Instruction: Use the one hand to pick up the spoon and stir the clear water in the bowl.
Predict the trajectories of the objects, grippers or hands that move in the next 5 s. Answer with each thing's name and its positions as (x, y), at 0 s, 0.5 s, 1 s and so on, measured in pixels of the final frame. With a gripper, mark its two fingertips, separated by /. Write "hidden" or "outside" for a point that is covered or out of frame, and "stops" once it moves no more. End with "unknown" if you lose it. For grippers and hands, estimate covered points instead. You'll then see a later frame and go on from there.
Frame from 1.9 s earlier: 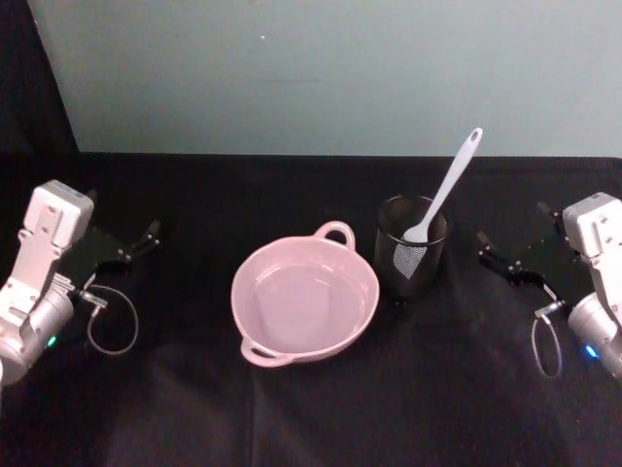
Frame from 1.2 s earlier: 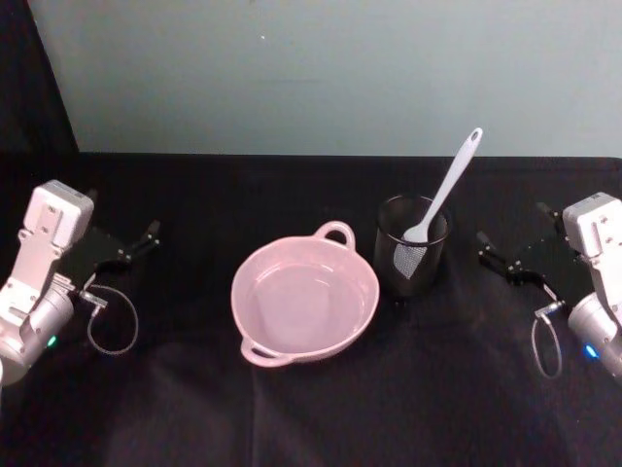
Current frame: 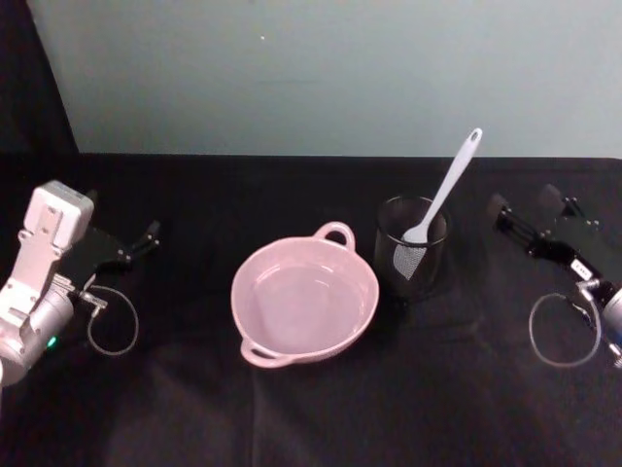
white silicone spatula spoon: (434, 207) (434, 207) (434, 207) (434, 207) (434, 207) (432, 207) (430, 207) (428, 204) (428, 185) (427, 167) (405, 170)
robot's right gripper: (491, 202)/(542, 192) (477, 174)/(512, 186) (454, 161)/(491, 172) (444, 153)/(481, 162) (438, 150)/(474, 159) (442, 151)/(470, 158) (453, 154)/(463, 156) (456, 155)/(462, 157) (467, 136)/(473, 137) (470, 105)/(477, 104) (424, 85)/(431, 83)

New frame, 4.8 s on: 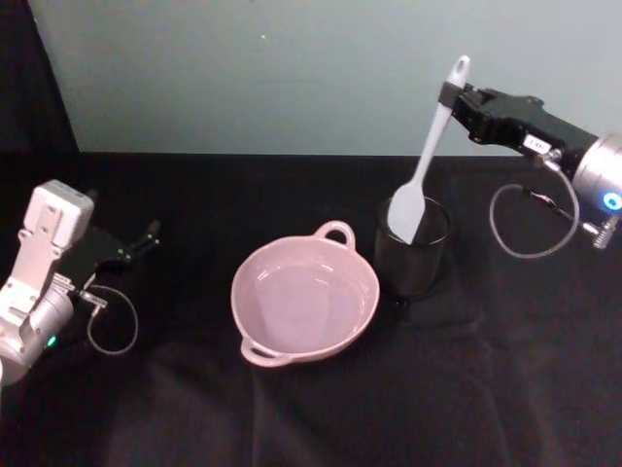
white silicone spatula spoon: (427, 156) (372, 191) (317, 227) (286, 259) (286, 257) (296, 235) (308, 236) (290, 257) (303, 253) (317, 248) (330, 244)
robot's right gripper: (443, 94)/(450, 92) (388, 102)/(395, 99) (317, 174)/(323, 170) (284, 208)/(289, 203) (282, 212)/(288, 206) (292, 187)/(299, 183) (325, 194)/(332, 189) (299, 222)/(305, 216) (289, 197)/(295, 192) (319, 178)/(325, 173) (330, 203)/(336, 198)

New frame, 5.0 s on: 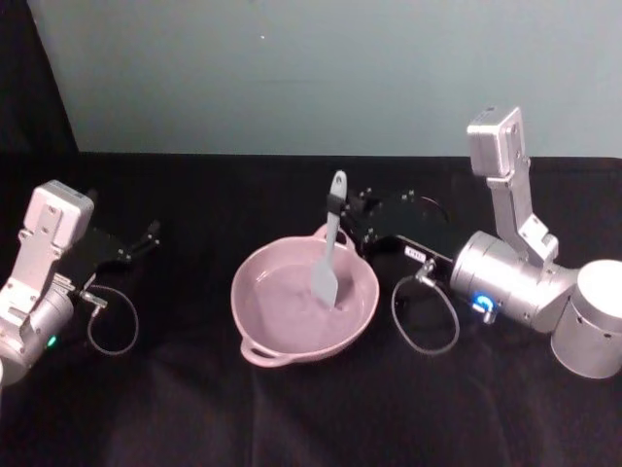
white silicone spatula spoon: (330, 244) (328, 240) (326, 236) (323, 238) (322, 268) (283, 272) (299, 238) (311, 235) (320, 254) (284, 254) (300, 231)
robot's right gripper: (330, 203)/(336, 198) (291, 224)/(297, 218) (289, 196)/(295, 191) (322, 190)/(328, 185) (313, 222)/(319, 216) (275, 224)/(280, 218) (288, 182)/(294, 177) (323, 178)/(329, 173) (316, 207)/(322, 201) (280, 204)/(287, 199) (298, 171)/(304, 166)

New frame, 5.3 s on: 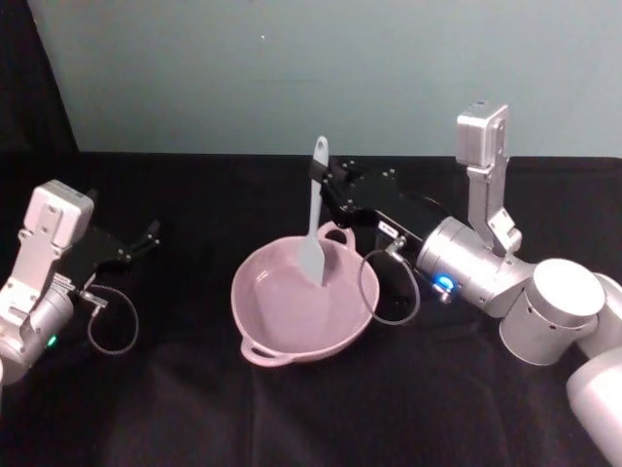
white silicone spatula spoon: (314, 216) (331, 232) (304, 254) (290, 237) (311, 219) (314, 240) (303, 245) (300, 228) (322, 234) (326, 216) (360, 166)
robot's right gripper: (313, 169)/(319, 165) (332, 183)/(339, 179) (303, 212)/(309, 207) (284, 191)/(290, 187) (310, 173)/(317, 168) (319, 196)/(325, 192) (291, 199)/(297, 194) (303, 179)/(309, 174) (322, 193)/(329, 189) (332, 168)/(339, 163) (373, 108)/(380, 105)

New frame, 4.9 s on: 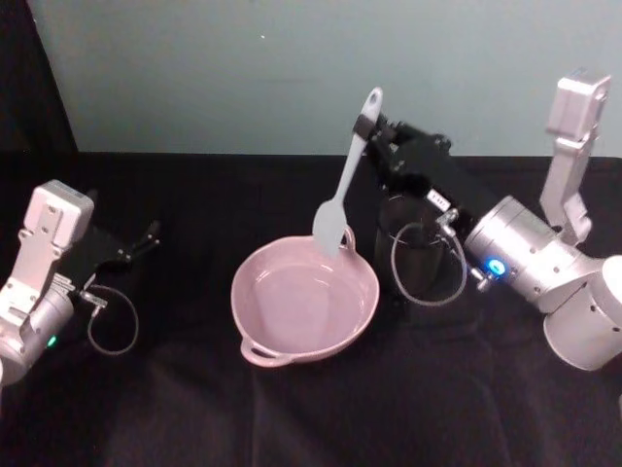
white silicone spatula spoon: (346, 178) (400, 133) (440, 133) (450, 154) (446, 179) (438, 197) (436, 199) stops
robot's right gripper: (360, 123)/(367, 120) (428, 75)/(435, 74) (471, 77)/(478, 78) (480, 100)/(486, 101) (471, 129)/(477, 130) (461, 145)/(468, 146) (459, 149)/(465, 149) (453, 147)/(468, 149) (441, 147)/(478, 151) (450, 170)/(500, 168) (491, 194)/(549, 186)

